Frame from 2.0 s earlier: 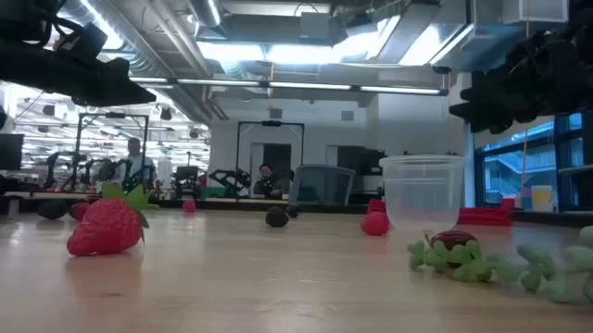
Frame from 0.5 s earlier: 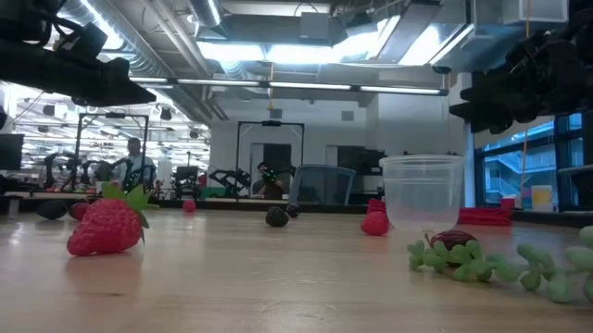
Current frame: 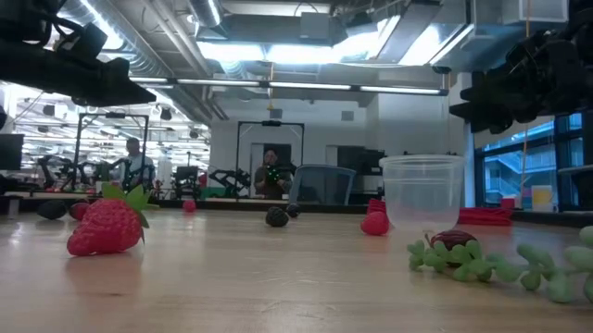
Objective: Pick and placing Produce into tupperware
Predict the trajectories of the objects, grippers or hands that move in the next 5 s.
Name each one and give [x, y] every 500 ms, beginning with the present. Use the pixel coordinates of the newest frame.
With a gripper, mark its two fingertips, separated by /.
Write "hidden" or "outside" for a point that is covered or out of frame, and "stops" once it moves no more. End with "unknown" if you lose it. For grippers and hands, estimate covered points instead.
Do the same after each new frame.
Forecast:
robot's right gripper: [460, 96]/[448, 111] [460, 96]/[448, 111] [460, 96]/[448, 111] [460, 96]/[448, 111] [463, 89]/[450, 108] [510, 1]/[470, 32] [477, 53]/[455, 85] outside outside outside outside

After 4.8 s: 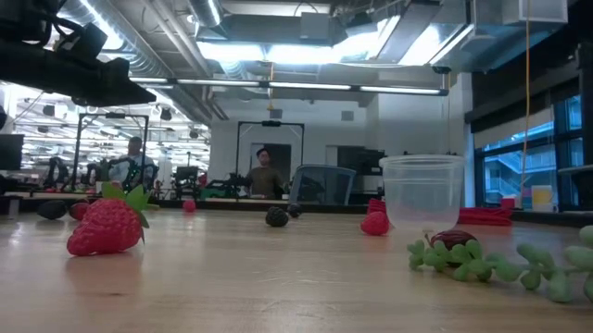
dark berry: hidden hidden hidden hidden [463, 126] [422, 153] [426, 180] [429, 206] [432, 217] stops
robot's right gripper: outside outside outside outside [445, 117]/[447, 124] [421, 169]/[421, 170] [413, 187]/[413, 186] [412, 187]/[413, 186] [388, 130]/[389, 135] [398, 69]/[374, 87] [445, 149]/[401, 157]

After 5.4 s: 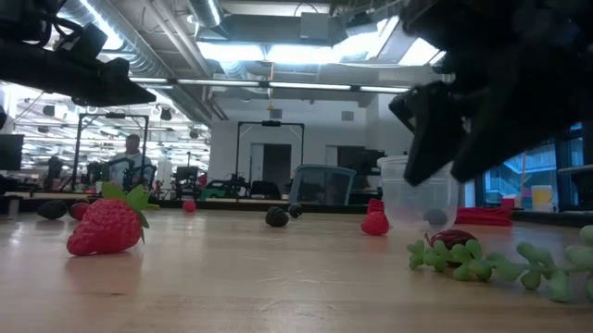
dark red cherry: [453, 246] [429, 242] [434, 243] [421, 175] [409, 87] [414, 127] [417, 172] [411, 190] [404, 207] [401, 215] [405, 215]
robot's right gripper: [454, 189]/[408, 190] [463, 243]/[410, 236] [457, 280]/[411, 267] [439, 204]/[428, 205] [396, 73]/[395, 77] [410, 140]/[410, 142] [416, 186]/[416, 185] [417, 189]/[416, 187] [397, 147]/[397, 147] [323, 109]/[327, 114] [346, 176]/[350, 177]

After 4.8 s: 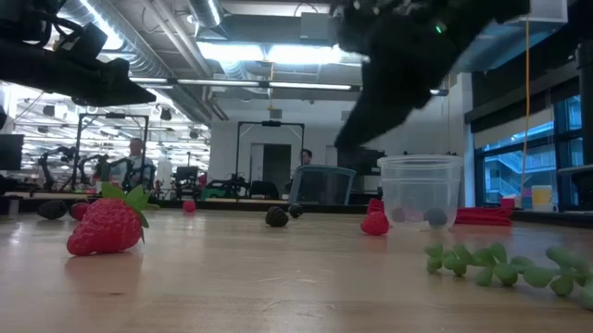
clear plastic container: [420, 193] [430, 193] [436, 193] [441, 193] [446, 193] stops
dark red cherry: [401, 215] [411, 216] [415, 216] hidden hidden hidden hidden hidden hidden hidden hidden
robot's right gripper: [337, 152]/[341, 154] [362, 198]/[365, 198] [361, 198]/[364, 198] [369, 211]/[369, 210] [363, 212]/[364, 211] [355, 190]/[356, 189] [394, 168]/[375, 165] [395, 230]/[369, 219] [382, 230]/[358, 218] [385, 241]/[361, 228] [387, 241]/[373, 234]

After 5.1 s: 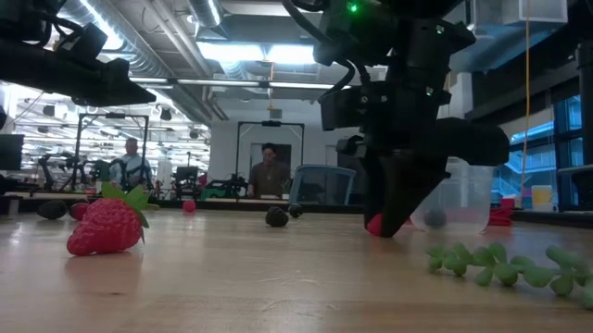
red raspberry: [380, 225] [392, 176] [419, 130] [441, 158] [453, 189] [465, 219] stops
robot's left gripper: [149, 101]/[155, 100] [149, 101]/[155, 100] [149, 101]/[155, 100] [149, 101]/[155, 100] [149, 101]/[155, 100] [149, 101]/[155, 100] [149, 101]/[155, 100] [153, 100]/[159, 96] [160, 96]/[164, 91] [167, 70]/[163, 51] [219, 85]/[213, 74]
robot's right gripper: [387, 241]/[374, 234] [374, 166]/[364, 165] [430, 119]/[422, 121] [446, 188]/[439, 185] [446, 195]/[438, 191] [440, 184]/[428, 178] [397, 65]/[389, 80] [403, 50]/[393, 65] [407, 68]/[397, 79] [408, 69]/[397, 79] [403, 57]/[393, 68]

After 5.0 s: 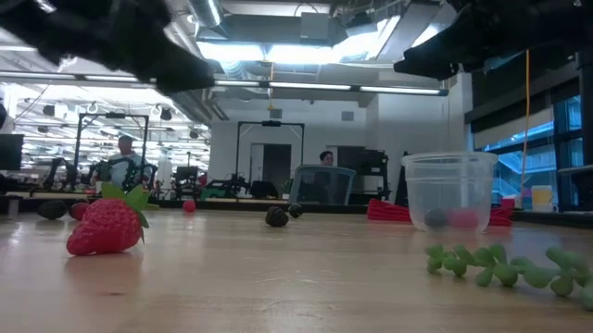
blackberry: [276, 217] [276, 217] [276, 217] [276, 217] [288, 191] [308, 148] [328, 105] [340, 77] [347, 58] [351, 46] [353, 43]
robot's left gripper: [219, 85]/[213, 74] [277, 157]/[272, 156] [280, 216]/[279, 219] [275, 219]/[275, 223] [276, 219]/[276, 222] [276, 218]/[276, 220] [320, 124]/[322, 128] [345, 69]/[347, 73] [343, 59]/[346, 64] [349, 44]/[352, 48] [348, 43]/[353, 49]
robot's right gripper: [403, 57]/[393, 68] [404, 57]/[393, 68] [405, 62]/[395, 72] [405, 62]/[395, 72] [406, 64]/[395, 74] [406, 64]/[396, 77] [390, 24]/[387, 60] [356, 21]/[358, 57] [342, 35]/[347, 65] [342, 32]/[346, 64] [344, 42]/[345, 53]

